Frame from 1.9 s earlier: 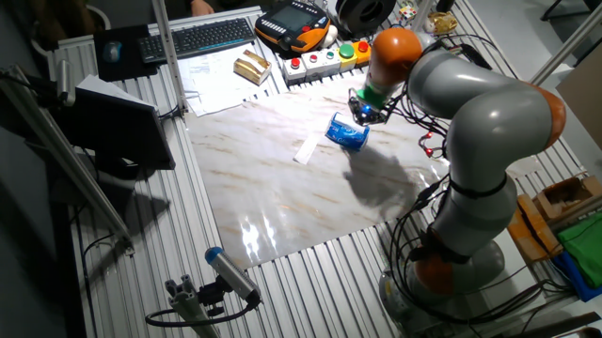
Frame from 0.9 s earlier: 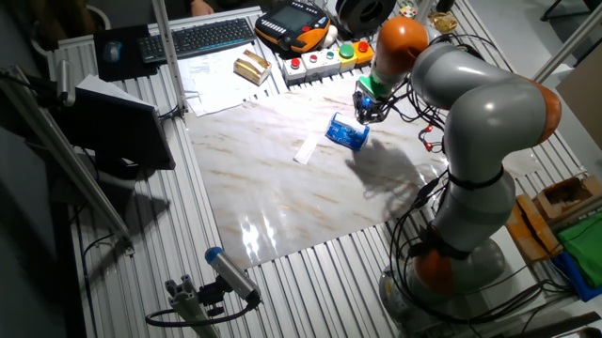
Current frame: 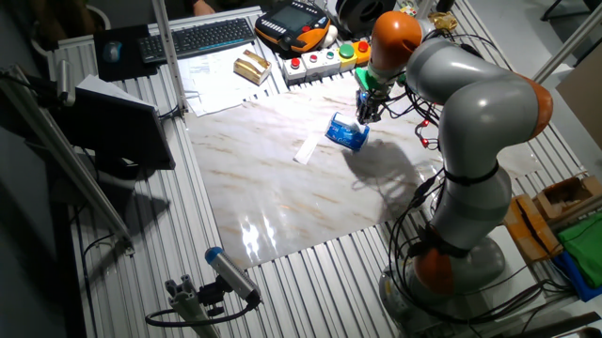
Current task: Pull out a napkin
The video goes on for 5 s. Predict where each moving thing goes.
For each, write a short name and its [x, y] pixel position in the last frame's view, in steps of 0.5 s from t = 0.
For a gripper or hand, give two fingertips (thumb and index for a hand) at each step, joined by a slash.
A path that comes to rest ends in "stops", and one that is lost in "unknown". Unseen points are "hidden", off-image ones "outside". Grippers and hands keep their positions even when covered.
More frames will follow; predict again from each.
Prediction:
gripper: [360, 120]/[360, 120] [360, 120]/[360, 120] [358, 118]/[358, 118] [357, 118]/[357, 118] [355, 118]/[355, 120] [353, 115]/[352, 125] [350, 117]/[350, 126] stops

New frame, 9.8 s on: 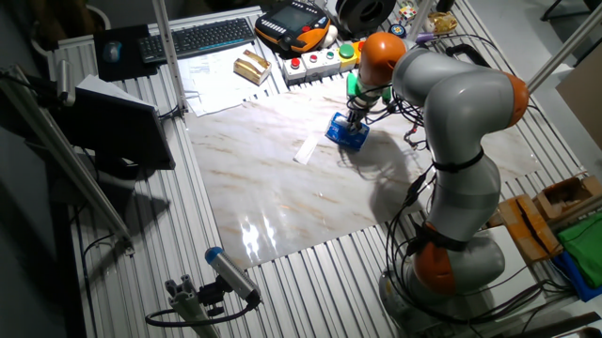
gripper: [348, 121]/[348, 128] [348, 121]/[349, 128] [349, 121]/[349, 128] [349, 123]/[349, 127] [350, 123]/[350, 126] [352, 125]/[352, 125] [354, 123]/[354, 124] [356, 117]/[356, 117] [354, 113]/[354, 113] [350, 113]/[350, 113] [346, 115]/[346, 115]

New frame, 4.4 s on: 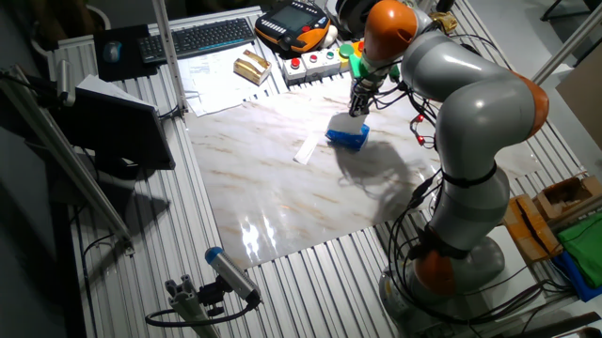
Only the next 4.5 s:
white paper napkin: [345, 124] [340, 129] [335, 133] [329, 138] [325, 142] [327, 157] [335, 165] stops
human hand: outside outside outside [210, 13]/[203, 15] [210, 13]/[203, 15] [210, 13]/[203, 15] [210, 13]/[203, 15] [217, 8]/[212, 11] [224, 2]/[221, 6] [230, 10]/[229, 19]
gripper: [351, 113]/[351, 113] [347, 114]/[347, 114] [339, 121]/[339, 121] [334, 128]/[334, 128] [331, 131]/[331, 131] [327, 130]/[334, 135] [329, 127]/[338, 132] [343, 118]/[351, 122] [350, 118]/[358, 121] [353, 119]/[359, 121]

